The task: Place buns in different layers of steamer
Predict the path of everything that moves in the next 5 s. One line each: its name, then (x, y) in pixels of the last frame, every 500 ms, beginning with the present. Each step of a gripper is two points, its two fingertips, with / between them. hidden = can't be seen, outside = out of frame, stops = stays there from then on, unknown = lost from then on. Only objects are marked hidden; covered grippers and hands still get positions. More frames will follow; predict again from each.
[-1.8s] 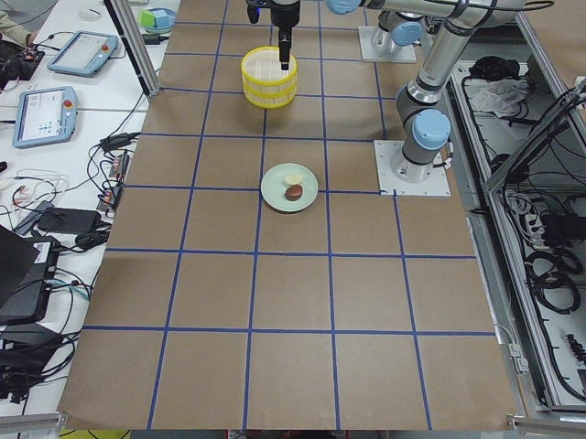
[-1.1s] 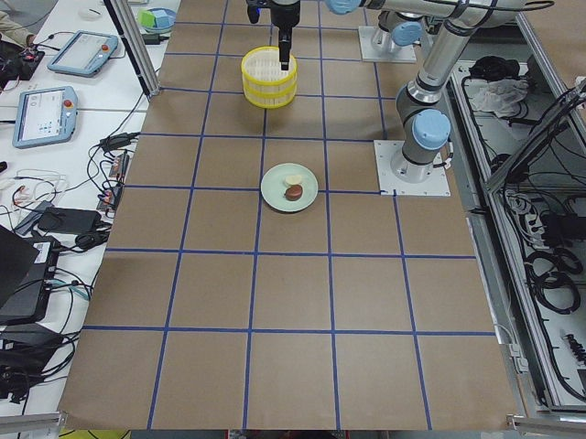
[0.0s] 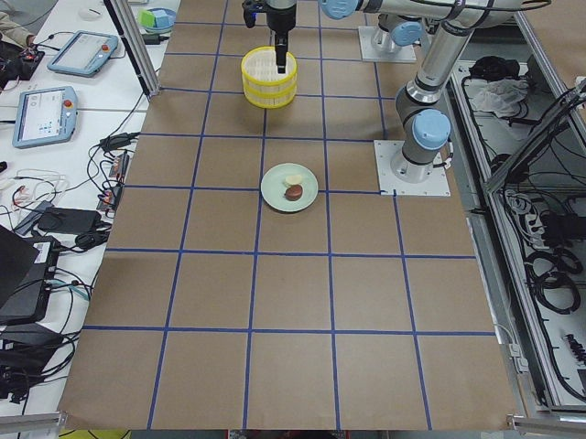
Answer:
yellow steamer layer: (269, 70) (269, 70) (269, 70) (270, 70) (272, 70) (275, 52) (278, 22) (282, 13) (287, 7) (290, 2) (291, 2)
robot's left gripper: (282, 74)/(282, 54) (278, 86)/(277, 66) (278, 133)/(273, 112) (283, 157)/(278, 137) (283, 176)/(282, 159) (283, 185)/(284, 168) (283, 187)/(285, 171) (284, 188)/(286, 171) (284, 187)/(286, 173) (285, 183)/(286, 178) (283, 179)/(283, 178)
robot's right gripper: outside outside (272, 20)/(272, 7) (271, 50)/(272, 39) (273, 53)/(274, 50) (274, 43)/(274, 42) (281, 5)/(281, 4) outside outside stops

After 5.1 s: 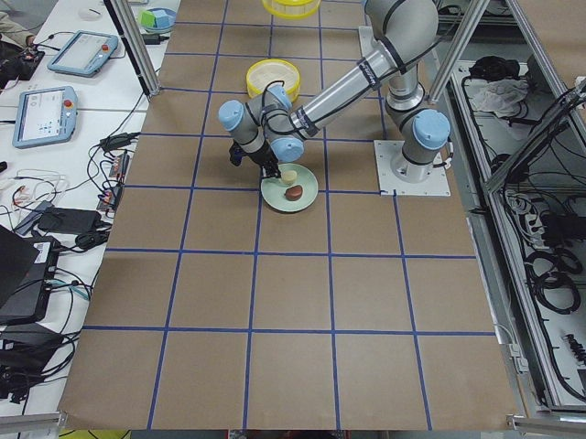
yellow steamer layer: (291, 2) (291, 2) (291, 2) (291, 2) (291, 2) (289, 4) (283, 9) (277, 16) (273, 34) (270, 52) (268, 66)
white bun: (288, 177) (275, 156) (266, 143) hidden hidden hidden hidden hidden hidden hidden hidden
robot's left gripper: (280, 177)/(280, 176) (264, 157)/(264, 157) (253, 114)/(253, 114) (252, 78)/(252, 77) (256, 67)/(256, 66) (258, 70)/(257, 63) (250, 91)/(250, 71) (248, 128)/(246, 108) (265, 167)/(260, 147) (285, 183)/(278, 164) (294, 194)/(287, 175)
robot's right gripper: outside outside outside outside outside outside outside outside (274, 34)/(274, 33) (271, 46)/(271, 44) (271, 51)/(271, 50)

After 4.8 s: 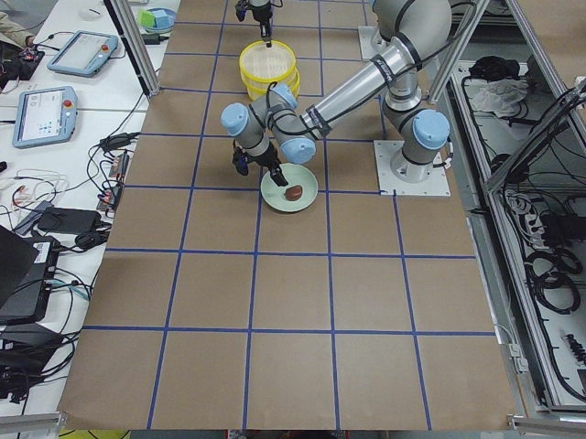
brown bun: (294, 192) (294, 192) (290, 188) (283, 179) (266, 156) (254, 128) (252, 92) (257, 65) (260, 61) stops
robot's left gripper: (291, 190)/(284, 171) (297, 199)/(289, 181) (292, 197)/(287, 184) (278, 185)/(277, 181) (260, 164)/(259, 161) (250, 131)/(249, 129) (247, 91)/(246, 88) (255, 69)/(254, 67) (263, 60)/(261, 57) (269, 63)/(261, 48) (255, 66)/(249, 42)
robot's right gripper: (270, 50)/(270, 49) (273, 53)/(273, 51) (273, 52)/(273, 50) (273, 52)/(273, 51) (272, 49)/(272, 40) (281, 5)/outside outside outside outside outside outside

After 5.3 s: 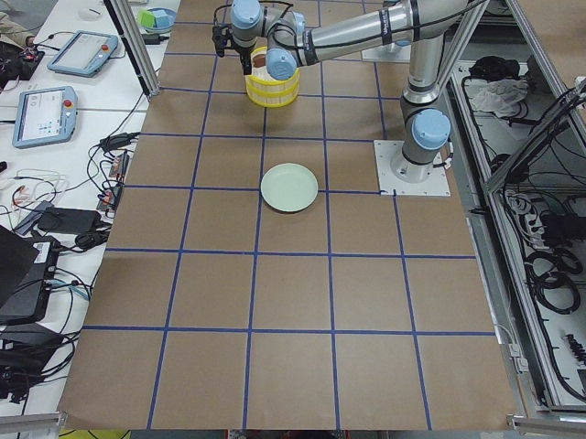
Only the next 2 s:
robot's left gripper: (245, 73)/(241, 49) (252, 88)/(253, 67) (272, 87)/(274, 69) (281, 84)/(283, 67) (282, 77)/(283, 57)

